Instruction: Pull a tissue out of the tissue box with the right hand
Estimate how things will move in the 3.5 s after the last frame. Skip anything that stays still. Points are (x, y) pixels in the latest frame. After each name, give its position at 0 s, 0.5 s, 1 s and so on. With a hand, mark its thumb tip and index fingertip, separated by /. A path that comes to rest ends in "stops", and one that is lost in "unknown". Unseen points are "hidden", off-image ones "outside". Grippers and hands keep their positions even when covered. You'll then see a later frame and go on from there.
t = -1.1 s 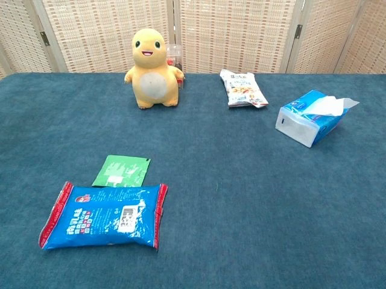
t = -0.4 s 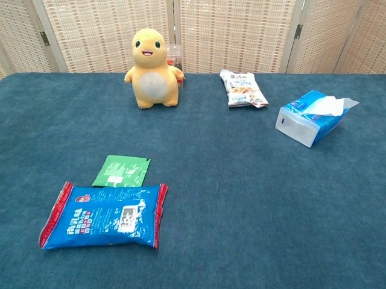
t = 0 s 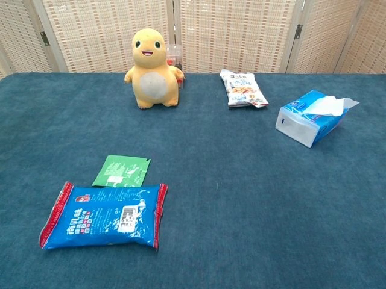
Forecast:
white tissue: (328, 107) (328, 107) (328, 107) (328, 107) (328, 106) (329, 99) (341, 69) (343, 131)
right hand: outside (367, 119)/(350, 83) (355, 117)/(341, 85) (359, 115)/(346, 86) (343, 112)/(336, 97) (345, 89)/(344, 85) (362, 25)/(360, 22) outside

